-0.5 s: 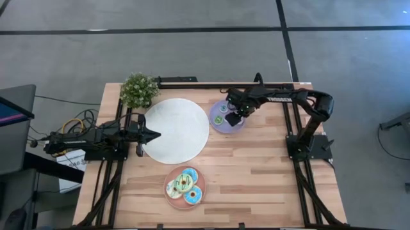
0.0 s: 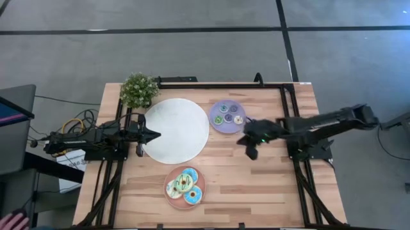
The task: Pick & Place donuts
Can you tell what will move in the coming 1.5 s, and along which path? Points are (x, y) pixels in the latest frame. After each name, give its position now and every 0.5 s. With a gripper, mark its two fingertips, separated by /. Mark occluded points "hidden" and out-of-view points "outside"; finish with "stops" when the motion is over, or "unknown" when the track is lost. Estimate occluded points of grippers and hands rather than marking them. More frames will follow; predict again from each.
robot's right gripper: (236, 141)/(236, 141) (246, 143)/(246, 143) (255, 146)/(255, 146) (256, 141)/(256, 141)

